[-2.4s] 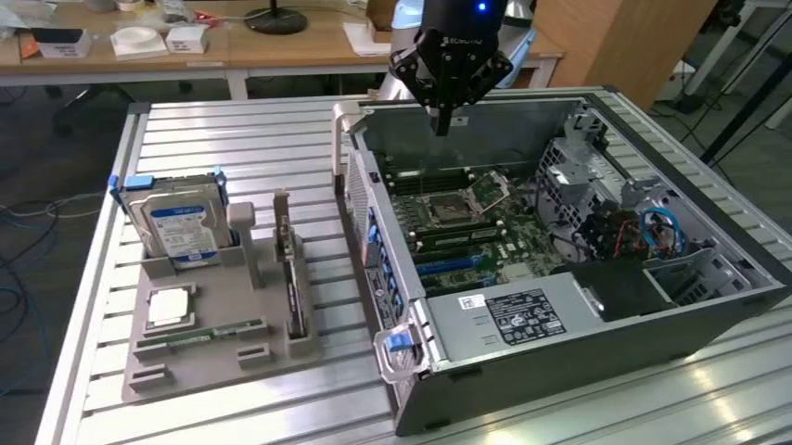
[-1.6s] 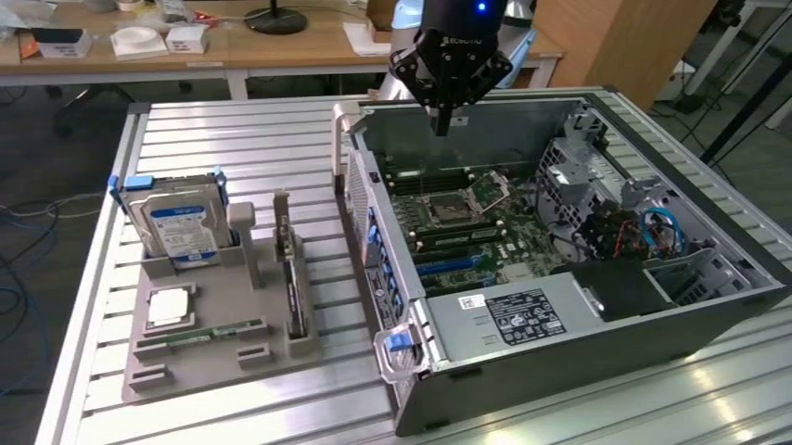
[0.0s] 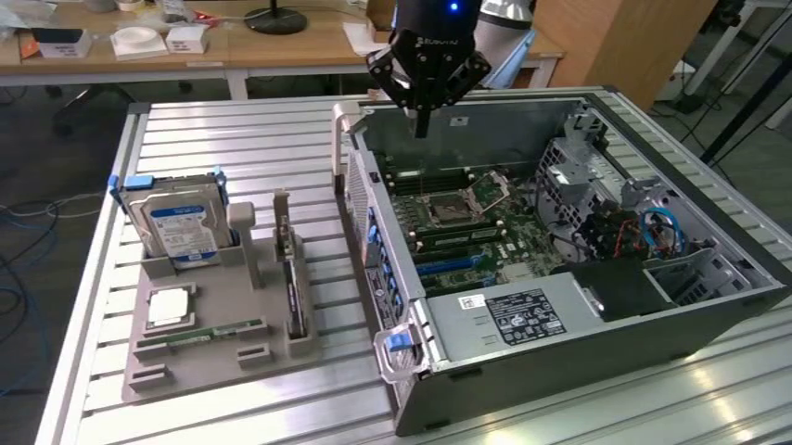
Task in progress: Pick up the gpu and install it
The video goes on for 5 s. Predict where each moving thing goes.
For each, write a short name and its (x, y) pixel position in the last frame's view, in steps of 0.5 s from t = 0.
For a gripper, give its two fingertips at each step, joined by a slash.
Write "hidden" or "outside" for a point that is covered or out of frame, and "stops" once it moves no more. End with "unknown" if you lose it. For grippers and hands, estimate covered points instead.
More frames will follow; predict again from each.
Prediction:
gripper: (415, 131)/(414, 131) (407, 131)/(407, 131) (401, 132)/(400, 132) (394, 133)/(394, 133) (388, 133)/(387, 133) (380, 135)/(380, 135) (372, 136)/(371, 136) (365, 139)/(364, 139) (356, 141)/(355, 141) (344, 143)/(343, 143) (330, 145)/(330, 145)

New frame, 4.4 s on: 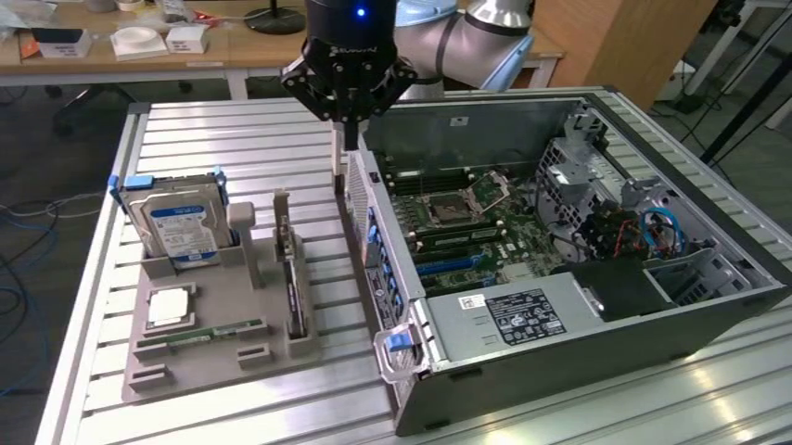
gripper: (346, 143)/(346, 143) (333, 145)/(333, 145) (318, 147)/(317, 147) (300, 149)/(299, 149) (287, 150)/(286, 150) (282, 151)/(281, 151) (274, 152)/(273, 152) (275, 151)/(272, 152) (284, 151)/(263, 153) stops

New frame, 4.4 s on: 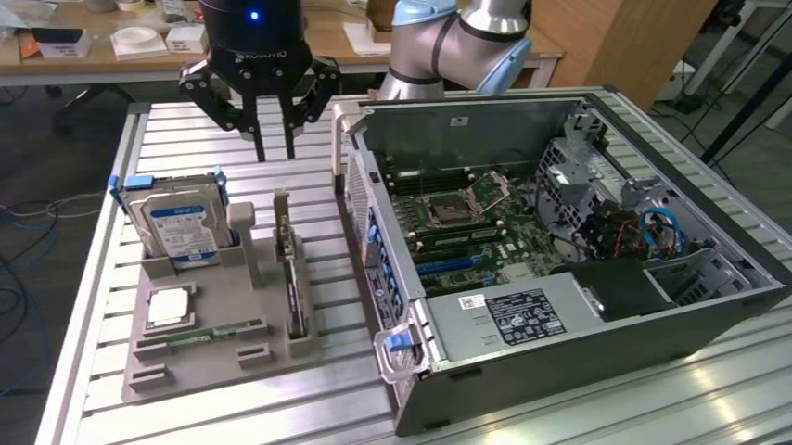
gripper: (287, 150)/(261, 153) (288, 150)/(259, 153) (290, 150)/(257, 153) (290, 150)/(257, 153) (290, 150)/(257, 153) (290, 152)/(257, 155) (291, 159)/(258, 161) (291, 165)/(259, 168) (292, 173)/(260, 176) (293, 182)/(262, 185) (295, 193)/(263, 196)

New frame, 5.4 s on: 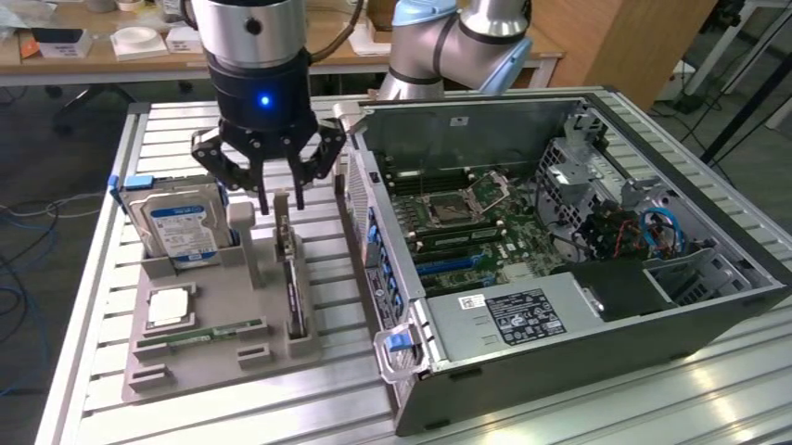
gripper: (295, 201)/(264, 205) (297, 212)/(266, 216) (298, 223)/(267, 227) (299, 232)/(268, 236) (300, 238)/(269, 242) (300, 243)/(270, 248) (301, 249)/(271, 254) (301, 255)/(272, 260) (302, 261)/(273, 266) (303, 267)/(274, 272) (303, 272)/(275, 277)

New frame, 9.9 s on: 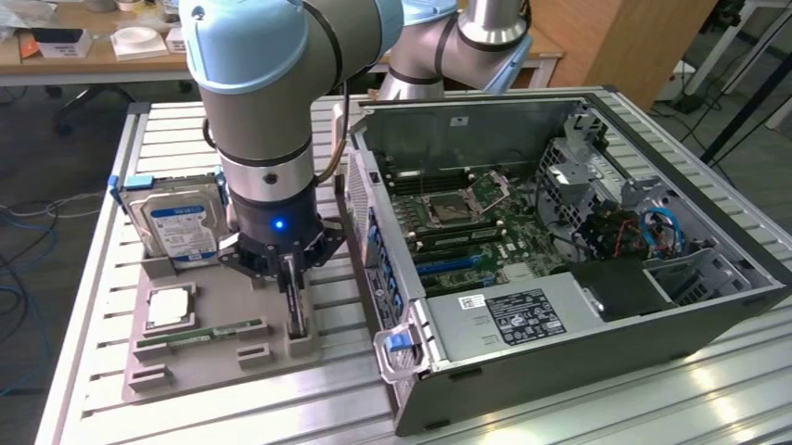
slim graphics card: (291, 276) (290, 272) (289, 266) (287, 256) (286, 245) (284, 234) (282, 224) (280, 208) (279, 192) (277, 176) (274, 157)
gripper: (295, 280)/(282, 282) (295, 276)/(281, 279) (294, 270)/(280, 272) (293, 261)/(279, 264) (292, 251)/(277, 253) (291, 238)/(275, 240) (289, 224)/(273, 226) (287, 209)/(270, 211) (285, 193)/(268, 195) (284, 175)/(265, 177) (281, 156)/(262, 158)

